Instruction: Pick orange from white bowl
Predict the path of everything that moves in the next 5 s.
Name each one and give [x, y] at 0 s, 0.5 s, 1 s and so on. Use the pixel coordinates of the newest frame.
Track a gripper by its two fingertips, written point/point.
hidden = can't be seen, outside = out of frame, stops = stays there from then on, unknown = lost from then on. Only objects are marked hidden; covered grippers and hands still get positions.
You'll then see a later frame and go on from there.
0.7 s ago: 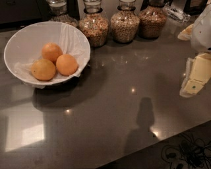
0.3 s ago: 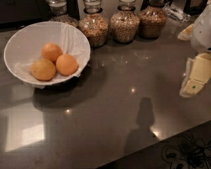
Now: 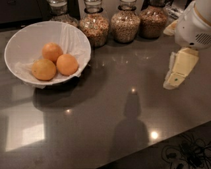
robot gripper with cream fingers: [168, 87]/[165, 32] [152, 80]/[150, 27] [135, 76]/[133, 25] [118, 75]/[115, 23] [100, 73]/[96, 22] [92, 73]/[88, 24] [84, 74]/[80, 26] [76, 74]/[73, 30] [70, 71]/[68, 34] [66, 70]/[65, 38] [65, 72]/[65, 40]

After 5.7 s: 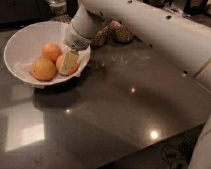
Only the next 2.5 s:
robot gripper with cream fingers: [63, 73]/[65, 43] [63, 75]/[65, 47] [63, 77]/[66, 51] [62, 77]/[66, 56] [62, 76]/[66, 59] [61, 75]/[65, 58]

